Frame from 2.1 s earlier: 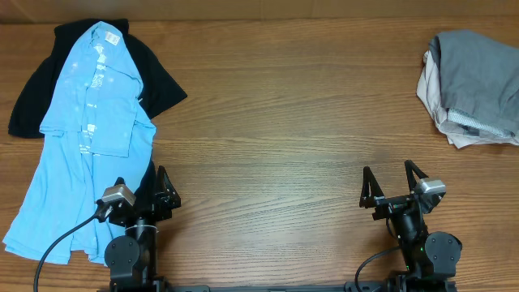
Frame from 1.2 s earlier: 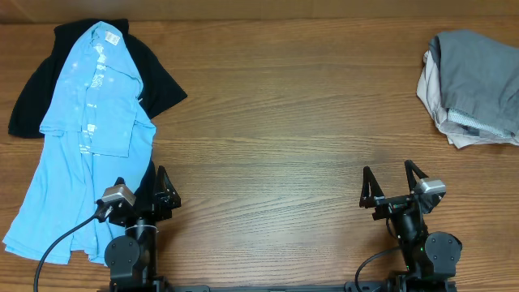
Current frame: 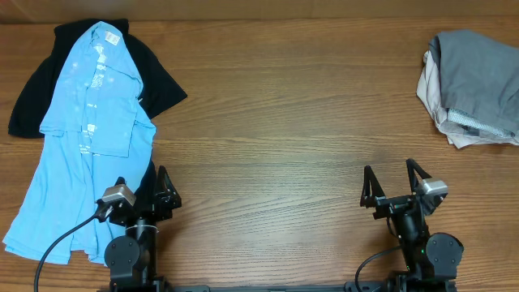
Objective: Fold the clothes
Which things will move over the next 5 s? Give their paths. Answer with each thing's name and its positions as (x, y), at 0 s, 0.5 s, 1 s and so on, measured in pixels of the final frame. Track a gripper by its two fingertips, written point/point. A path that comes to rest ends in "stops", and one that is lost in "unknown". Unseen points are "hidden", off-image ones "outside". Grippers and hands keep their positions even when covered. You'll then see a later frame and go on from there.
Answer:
robot's left gripper: (123, 179)/(161, 167) (133, 175)/(169, 167) (121, 164)/(162, 155) (125, 122)/(167, 110) (133, 99)/(171, 94) (121, 131)/(141, 127) (124, 135)/(141, 132) (119, 120)/(136, 117) (129, 124)/(140, 122) (130, 124)/(138, 122) (129, 128)/(137, 127)
robot's right gripper: (366, 167)/(406, 159) (367, 167)/(404, 156) (369, 158)/(406, 148) (363, 97)/(399, 97) (333, 88)/(355, 92) (331, 94)/(351, 99) (325, 96)/(347, 100) stops

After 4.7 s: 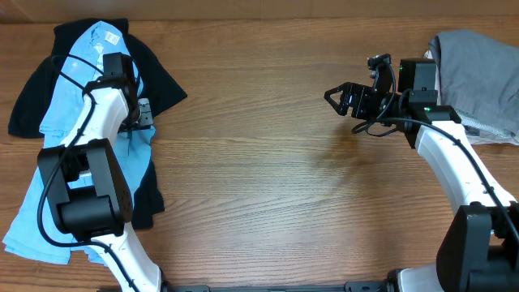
light blue printed shirt: (88, 150) (88, 150) (112, 140) (145, 127) (170, 116) (170, 116) (170, 116) (170, 116) (170, 116) (172, 116) (183, 121)
black shirt: (101, 109) (101, 109) (104, 109) (115, 109) (126, 109) stops
robot's left gripper: (126, 127)/(141, 124) (131, 129)/(135, 129) (128, 87)/(128, 87) (185, 7)/(196, 8) (158, 28)/(194, 29) (92, 70)/(123, 59) (150, 102)/(177, 99) (131, 92)/(160, 88) (146, 104)/(157, 103) (144, 86)/(144, 86) (245, 46)/(245, 46)
robot's right gripper: (325, 96)/(348, 100) (325, 96)/(348, 99) (328, 95)/(348, 98) (348, 92)/(367, 95) (334, 102)/(355, 102) (248, 114)/(268, 106) (277, 111)/(301, 109) (278, 112)/(304, 110) (278, 112)/(304, 110) (279, 112)/(304, 110) (355, 69)/(378, 75)

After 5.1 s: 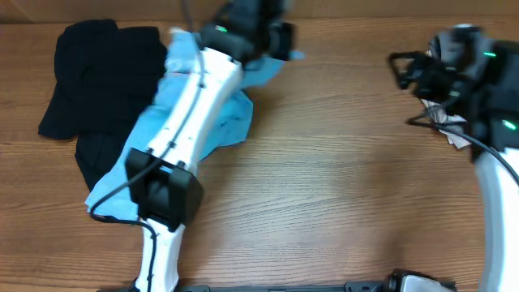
light blue printed shirt: (186, 122) (277, 146) (273, 148) (306, 122) (332, 109) (291, 128) (287, 134) (287, 138) stops
black shirt: (126, 109) (129, 112) (129, 114) (129, 114) (129, 114) (129, 114) (129, 114) (129, 114) (127, 115) (118, 117) (87, 120)
robot's left gripper: (288, 38)/(288, 38) (433, 51)/(433, 51) (436, 40)/(436, 40) outside outside outside (218, 29)/(263, 41) (199, 87)/(233, 88) (200, 105)/(233, 106) (156, 107)/(190, 101) (116, 116)/(150, 104)
robot's right gripper: (388, 59)/(412, 66) (428, 67)/(454, 78) (462, 69)/(487, 84) (486, 75)/(507, 93) (487, 78)/(506, 97) (458, 79)/(477, 96) (425, 78)/(444, 92) stops

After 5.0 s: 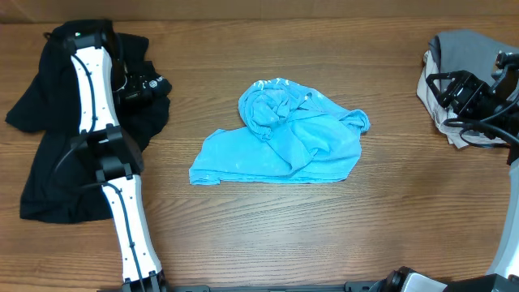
light blue printed shirt: (286, 140) (286, 140) (286, 140) (286, 140) (286, 140) (286, 140) (286, 140) (286, 136) (284, 130) (280, 123) (280, 122)
robot's left gripper: (116, 116)/(150, 104) (120, 100)/(155, 91) (179, 49)/(221, 54) (264, 63)/(299, 82) (273, 83)/(299, 103) (263, 98)/(282, 114) (275, 110)/(288, 125) (263, 101)/(263, 101) (266, 7)/(266, 7) outside (264, 6)/(265, 6)
robot's right gripper: (426, 79)/(447, 94) (426, 80)/(446, 95) (426, 82)/(447, 97) (425, 84)/(447, 101) (425, 84)/(447, 101) (425, 84)/(447, 101) (424, 85)/(446, 101) (425, 85)/(446, 101) (415, 89)/(436, 105) (345, 93)/(370, 97) (289, 80)/(314, 76)

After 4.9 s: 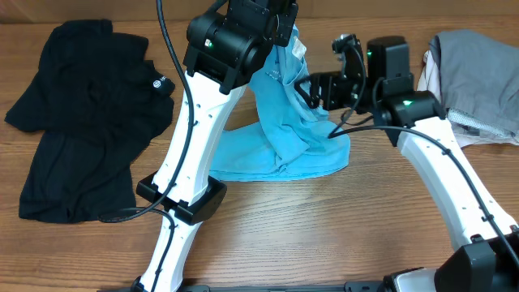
light blue printed shirt: (280, 122) (281, 121) (288, 109) (343, 69) (354, 102) (340, 156) (316, 144) (305, 142) (302, 147) stops
robot's left gripper: (265, 5)/(265, 5) (263, 11)/(263, 11) (247, 11)/(247, 11) outside (184, 14)/(184, 15) (176, 53)/(176, 53) (204, 16)/(204, 16) (218, 23)/(218, 23) (222, 30)/(237, 31) (200, 43)/(236, 48) (209, 35)/(242, 42)
robot's right gripper: (294, 84)/(319, 80) (287, 85)/(305, 87) (345, 66)/(345, 66) (443, 29)/(443, 29) (499, 100)/(499, 100) outside (425, 55)/(425, 55) (357, 33)/(357, 33) (340, 23)/(358, 27) (341, 41)/(375, 50) (331, 56)/(365, 66)

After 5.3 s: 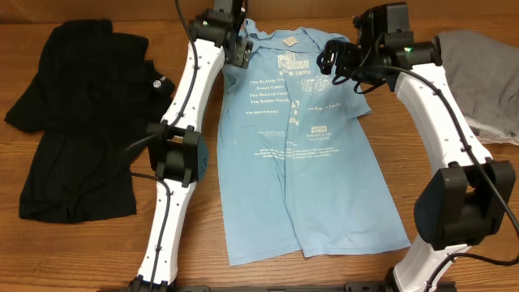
light blue printed shirt: (300, 150) (300, 150) (299, 149) (295, 147) (291, 146) (291, 146) (291, 146) (291, 146) (291, 146) (288, 144) (284, 143)
robot's left gripper: (213, 49)/(242, 57) (220, 63)/(231, 65) (216, 73)/(216, 73) (161, 66)/(162, 66) (151, 59)/(181, 58) (213, 49)/(241, 63) (196, 55)/(221, 63) (202, 71)/(222, 78) (204, 76)/(207, 78) (184, 51)/(185, 51) (105, 46)/(119, 44)

